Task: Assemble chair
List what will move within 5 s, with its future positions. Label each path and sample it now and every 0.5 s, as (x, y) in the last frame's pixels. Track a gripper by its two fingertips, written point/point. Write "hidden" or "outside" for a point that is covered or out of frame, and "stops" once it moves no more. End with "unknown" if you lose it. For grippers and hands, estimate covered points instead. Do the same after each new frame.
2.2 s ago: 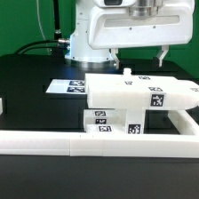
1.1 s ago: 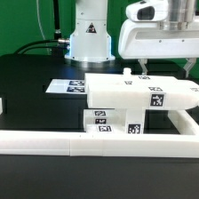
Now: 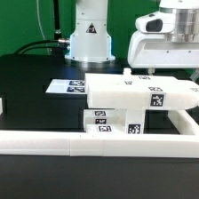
gripper: (159, 87)/(188, 87) (163, 91)/(192, 91) (161, 94)/(189, 94) (160, 93)/(188, 93) (161, 93)/(189, 93) (162, 95)/(190, 94) (162, 98)/(189, 98) (160, 100)/(186, 100) (166, 100)/(178, 101) (164, 98)/(176, 98) (159, 71)/(172, 70)

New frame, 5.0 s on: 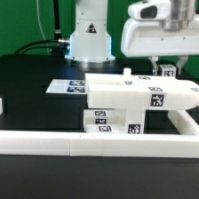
white tagged cube nut: (167, 73) (163, 67) (151, 54) (141, 51) (134, 50) (133, 56) (136, 65) (138, 73) (137, 74) (137, 73) (135, 73)
gripper: (159, 71)/(172, 70) (155, 69)/(168, 68) (142, 56)/(156, 54) (134, 56)/(149, 54) (125, 54)/(140, 52) (125, 60)/(140, 57) (126, 73)/(141, 71) (128, 75)/(143, 73) (125, 78)/(140, 76) (127, 77)/(142, 74) (122, 78)/(141, 75)

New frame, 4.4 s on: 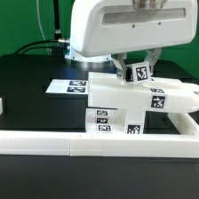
white tagged cube nut: (138, 73) (135, 73) (133, 73) (133, 73) (133, 73) (133, 73) (134, 73) (135, 73) (135, 73) (132, 72) (130, 72)
white chair back and seat assembly: (140, 102) (140, 102) (139, 102) (139, 102) (139, 102) (139, 102) (139, 102) (139, 102) (139, 102) (137, 102) (136, 102)
gripper: (127, 78)/(142, 75) (124, 78)/(140, 75) (115, 79)/(148, 73) (114, 54)/(153, 51) (113, 55)/(152, 53) (109, 65)/(146, 63) (114, 69)/(151, 67) (120, 76)/(151, 74) (127, 76)/(143, 75) (124, 76)/(143, 76) (121, 76)/(139, 76)

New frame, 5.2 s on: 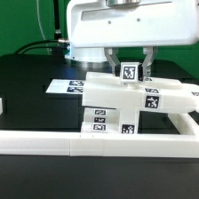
white chair back and seat assembly: (136, 102) (135, 102) (133, 102) (132, 102) (132, 102) (132, 102) (132, 102) (132, 102) (132, 102) (133, 102) (134, 102)
gripper: (122, 76)/(139, 76) (120, 77)/(131, 77) (123, 76)/(128, 78) (119, 76)/(134, 79) (112, 75)/(145, 77) (107, 74)/(149, 74) (107, 76)/(147, 75) (116, 76)/(136, 75) (118, 76)/(135, 76) (120, 76)/(139, 77) (123, 76)/(140, 78)

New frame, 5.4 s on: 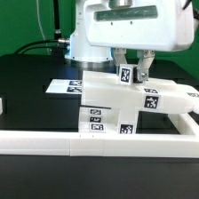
gripper: (126, 76)/(138, 79) (123, 76)/(142, 80) (114, 77)/(150, 80) (108, 78)/(151, 78) (110, 80)/(147, 78) (116, 79)/(136, 78) (118, 79)/(135, 79) (121, 78)/(138, 80) (121, 79)/(136, 80) (123, 79)/(131, 81) (113, 78)/(138, 83)

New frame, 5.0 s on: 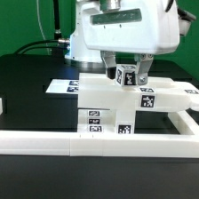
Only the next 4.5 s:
gripper: (113, 78)/(138, 83) (109, 78)/(147, 81) (107, 78)/(150, 78) (108, 81)/(146, 79) (119, 81)/(135, 80) (119, 80)/(136, 81) (120, 80)/(136, 81) (123, 80)/(132, 81) (124, 80)/(133, 82) (117, 80)/(143, 82)

